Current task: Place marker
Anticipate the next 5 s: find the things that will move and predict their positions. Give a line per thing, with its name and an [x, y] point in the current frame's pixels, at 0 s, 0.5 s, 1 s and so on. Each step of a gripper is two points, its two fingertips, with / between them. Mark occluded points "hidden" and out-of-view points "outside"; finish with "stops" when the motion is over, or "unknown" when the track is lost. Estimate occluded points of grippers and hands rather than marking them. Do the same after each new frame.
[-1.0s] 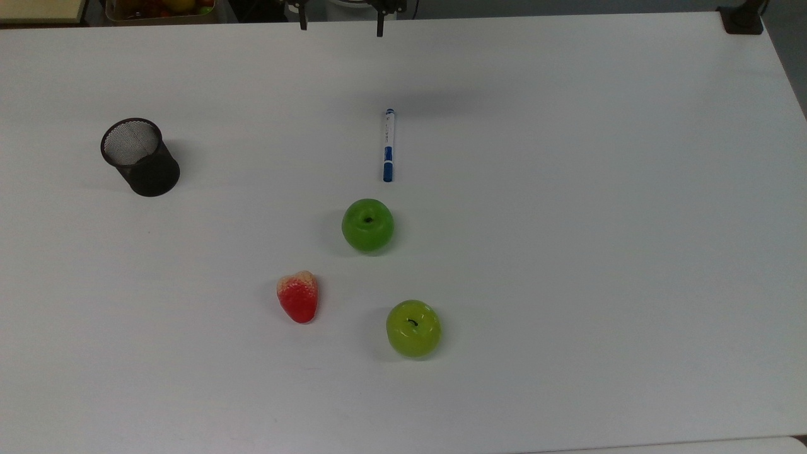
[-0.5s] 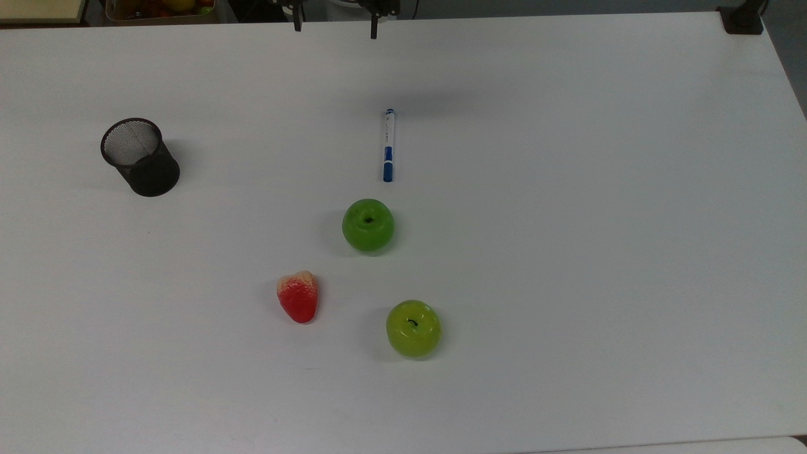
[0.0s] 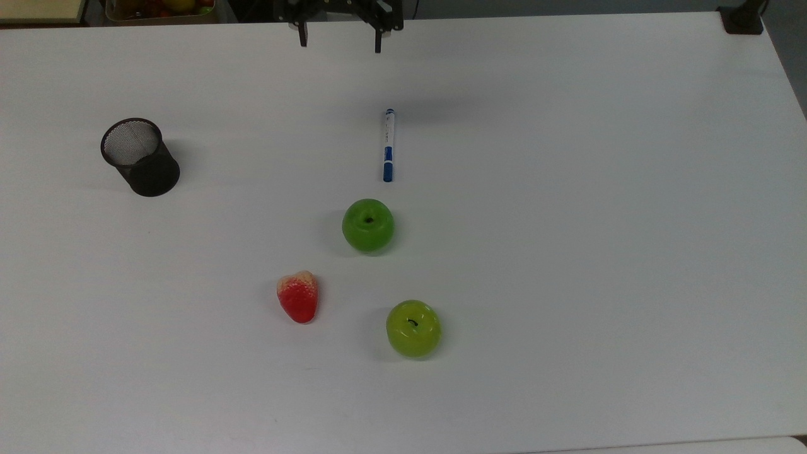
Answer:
blue and white marker: [388, 145] [388, 145] [388, 145] [388, 145] [388, 145] [388, 145] [387, 135] [382, 113] [373, 84] [325, 76] [229, 88]
black two-finger gripper: [304, 45]/[377, 52] [322, 92]/[389, 97] [343, 127]/[405, 130] [353, 152]/[408, 154] [361, 166]/[403, 169] [377, 171]/[392, 172] [377, 161]/[389, 162] [372, 137]/[385, 140] [360, 107]/[376, 109] [308, 98]/[325, 101] [208, 110]/[223, 114]

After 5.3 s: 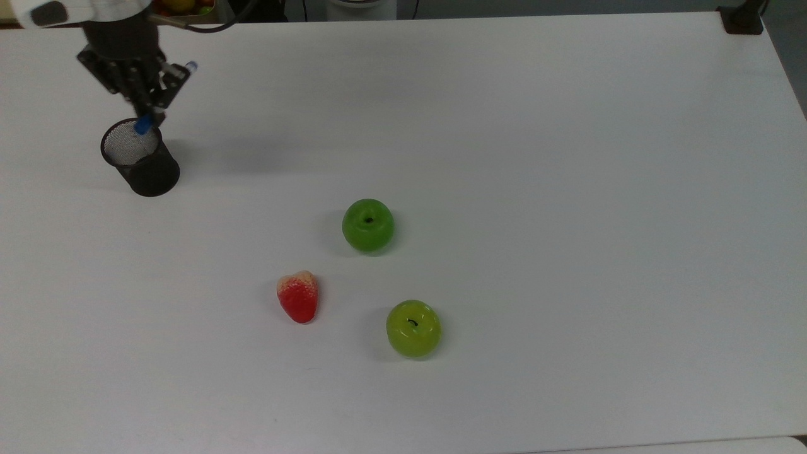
blue and white marker: [166, 97] [120, 118] [103, 130] [101, 139] [107, 146] [109, 148] [121, 153] [139, 159] stops
black two-finger gripper: [143, 120]/[158, 125] [92, 136]/[107, 142] [74, 145]/[89, 151] [73, 152]/[88, 158] [79, 160]/[93, 166] [82, 163]/[96, 169] [79, 162]/[101, 172] [67, 154]/[113, 174] [59, 148]/[121, 174] [105, 157]/[171, 168] [259, 59]/[337, 66]

